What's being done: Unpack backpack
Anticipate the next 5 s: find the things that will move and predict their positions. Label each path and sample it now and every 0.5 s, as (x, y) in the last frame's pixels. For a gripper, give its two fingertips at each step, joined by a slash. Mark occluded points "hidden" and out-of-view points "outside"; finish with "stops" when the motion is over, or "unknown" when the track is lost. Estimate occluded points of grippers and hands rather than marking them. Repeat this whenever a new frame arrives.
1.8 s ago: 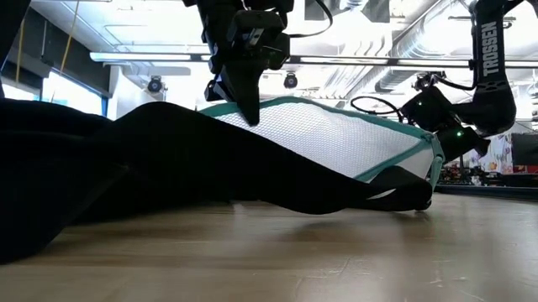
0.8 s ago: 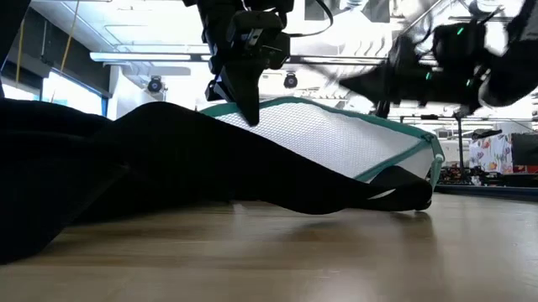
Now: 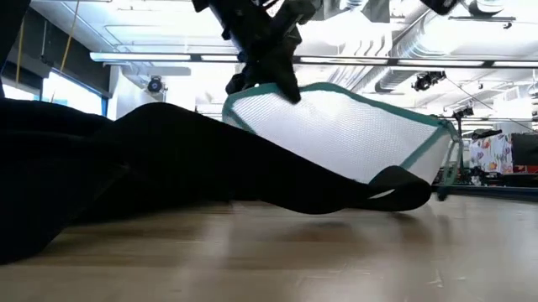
white mesh pouch with green trim: (335, 143) (331, 140) (312, 144) (303, 149) (306, 151) (307, 150) (308, 150) (311, 148) (313, 149) (316, 149) (323, 145)
robot's left gripper: (297, 101)/(297, 101) (303, 90)/(303, 90) (289, 100)/(289, 100) (277, 107)/(277, 107) (268, 112)/(268, 112) (270, 112)/(270, 112) (275, 109)/(275, 109) (277, 109)/(277, 109) (277, 110)/(277, 110) (283, 107)/(283, 107) (318, 81)/(318, 81)
robot's right gripper: outside (392, 97)/(392, 98) (300, 148)/(302, 149) (290, 108)/(298, 123) (357, 13)/(357, 31) (389, 132)/(399, 139) (390, 166)/(397, 170) (400, 189)/(406, 190) (411, 203)/(415, 203) (402, 150)/(402, 151) (432, 10)/(430, 17)

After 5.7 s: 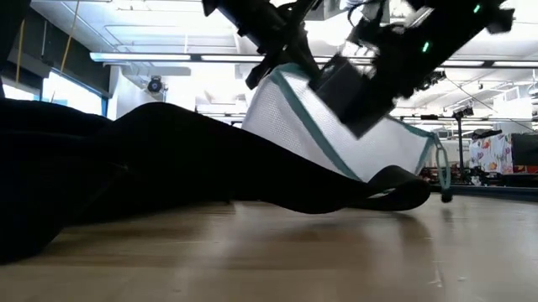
white mesh pouch with green trim: (333, 141) (324, 145) (318, 150) (316, 153) (313, 154) (312, 153) stops
gray packet with dark cable: (350, 96) (342, 120) (333, 151) hidden hidden hidden hidden hidden hidden hidden hidden
robot's left gripper: (321, 79)/(321, 79) (305, 93)/(305, 93) (295, 101)/(295, 101) (283, 109)/(283, 109) (282, 110)/(282, 110) (279, 111)/(279, 111) (279, 109)/(279, 109) (280, 109)/(280, 109) (281, 108)/(281, 108) stops
robot's right gripper: (341, 123)/(342, 123) (316, 159)/(320, 154) (309, 163)/(314, 157) (337, 165)/(332, 166) (314, 186)/(314, 186) (313, 139)/(313, 139) (340, 9)/(340, 9) (334, 116)/(333, 117) (324, 158)/(318, 157) (332, 176)/(325, 174) (334, 181)/(327, 178)

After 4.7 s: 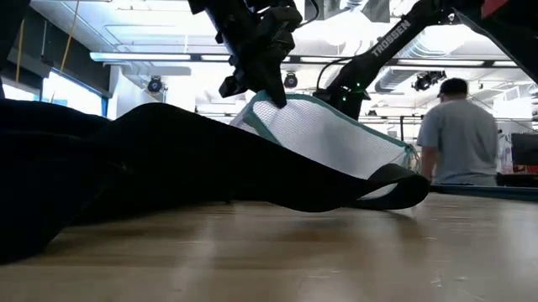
white mesh pouch with green trim: (314, 150) (315, 149) (317, 149) (320, 148) (321, 148) (322, 147) (330, 147) (340, 146) (349, 146) (339, 150) (324, 155)
robot's left gripper: (282, 106)/(282, 106) (283, 104)/(283, 104) (283, 103)/(283, 103) (284, 103)/(284, 103) (284, 102)/(284, 102) (284, 101)/(284, 101) (284, 101)/(284, 101) (304, 94)/(304, 94) (321, 95)/(321, 95) (301, 110)/(301, 110) (280, 123)/(280, 123)
robot's right gripper: (334, 180)/(328, 177) (336, 186)/(330, 182) (337, 186)/(331, 183) (344, 181)/(340, 182) (339, 177)/(331, 177) (355, 197)/(343, 195) (352, 181)/(351, 182) (401, 96)/(397, 108) (405, 109)/(406, 125) (306, 140)/(322, 158) (322, 58)/(320, 98)

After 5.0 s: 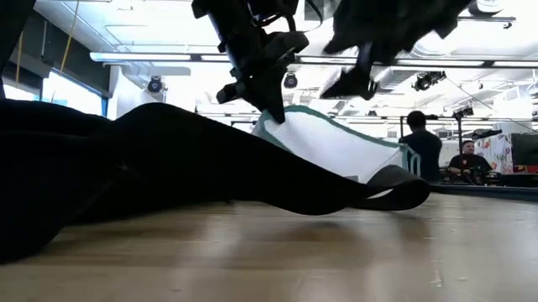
white mesh pouch with green trim: (324, 155) (325, 155) (327, 155) (344, 154) (364, 153) (369, 145) stops
long flat dark packet: hidden hidden hidden hidden (435, 191) (439, 189) (437, 183) (436, 182) stops
gray packet with dark cable: hidden hidden hidden hidden (408, 181) (410, 174) (405, 169) stops
robot's left gripper: (280, 123)/(280, 123) (280, 123)/(280, 123) (281, 122)/(281, 122) (281, 123)/(281, 123) (301, 125)/(301, 125) (324, 101)/(324, 101) stops
robot's right gripper: (322, 58)/(320, 98) (420, 113)/(393, 107) (404, 150)/(380, 138) (409, 171)/(399, 168) (410, 119)/(410, 119) (391, 87)/(391, 87) (390, 85)/(390, 85) stops

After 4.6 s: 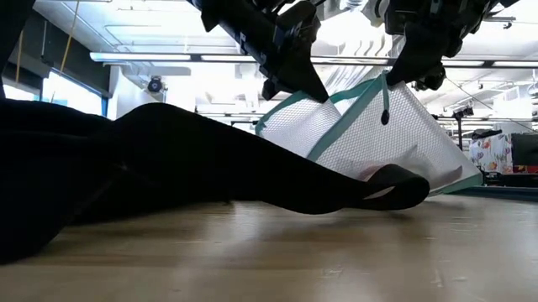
white mesh pouch with green trim: (371, 143) (370, 143) (370, 143) (371, 143) (374, 142) (372, 139) (370, 136) (372, 134) (380, 134) (388, 134) (397, 135)
long flat dark packet: (435, 181) (434, 180) (433, 180) (433, 180) (434, 181) (429, 178) (425, 175) (425, 170) (433, 164) (441, 157) (451, 160)
gray packet with dark cable: (402, 168) (401, 167) (400, 166) (400, 166) (401, 167) (401, 163) (400, 159) (399, 155) (398, 151) stops
clear packet with red coil: (375, 180) (374, 179) (373, 179) (373, 179) (370, 178) (369, 172) (368, 166) (365, 162) (358, 163) (351, 165) (350, 169)
robot's left gripper: (326, 99)/(326, 98) (326, 99)/(326, 99) (326, 99)/(326, 99) (326, 99)/(326, 99) (340, 86)/(340, 86) (332, 68)/(334, 63) (304, 74)/(308, 66) (319, 52)/(319, 44) (370, 14)/outside (385, 40)/(392, 28) (377, 47)/(379, 44)
robot's right gripper: (386, 86)/(386, 86) (386, 86)/(386, 86) (383, 86)/(383, 86) (384, 85)/(384, 85) (385, 84)/(385, 84) (383, 74)/(383, 74) (397, 78)/(397, 78) (426, 46)/(426, 46) (388, 43)/(388, 43) (373, 37)/(373, 37) (374, 36)/(374, 36)

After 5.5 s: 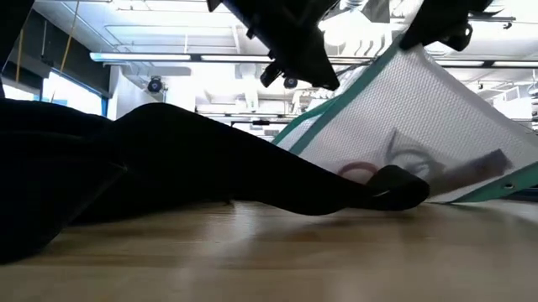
white mesh pouch with green trim: (405, 137) (418, 140) (430, 145) (432, 162) (425, 185) (425, 185) (425, 185) (428, 183) (433, 180) stops
black backpack: (118, 166) (118, 166) (114, 166) (107, 164) (101, 163) (101, 163) (107, 164) (132, 169) (164, 174) stops
long flat dark packet: (465, 174) (460, 179) (473, 184) (483, 187) hidden hidden hidden hidden hidden hidden hidden
gray packet with dark cable: (412, 159) (419, 165) (434, 170) (444, 172) hidden hidden hidden hidden hidden hidden hidden
clear packet with red coil: (358, 179) (368, 180) (386, 180) (397, 180) hidden hidden hidden hidden hidden hidden hidden
robot's left gripper: (336, 87)/(336, 87) (259, 162)/(259, 162) (217, 189)/(217, 189) (217, 177)/(217, 177) (241, 168)/(241, 168) (200, 75)/(207, 62) (91, 151)/(92, 151) (228, 156)/(228, 156) (118, 17)/(118, 17) (41, 91)/(41, 91) (57, 159)/(57, 159)
robot's right gripper: (403, 51)/(403, 51) (452, 66)/(452, 66) (512, 72)/(512, 72) (532, 61)/(526, 65) (495, 7)/(465, 44) (436, 44)/(431, 67) (331, 22)/(337, 43) (325, 11)/(331, 37) outside/(267, 28) (162, 88)/(193, 107) (191, 192)/(218, 197)

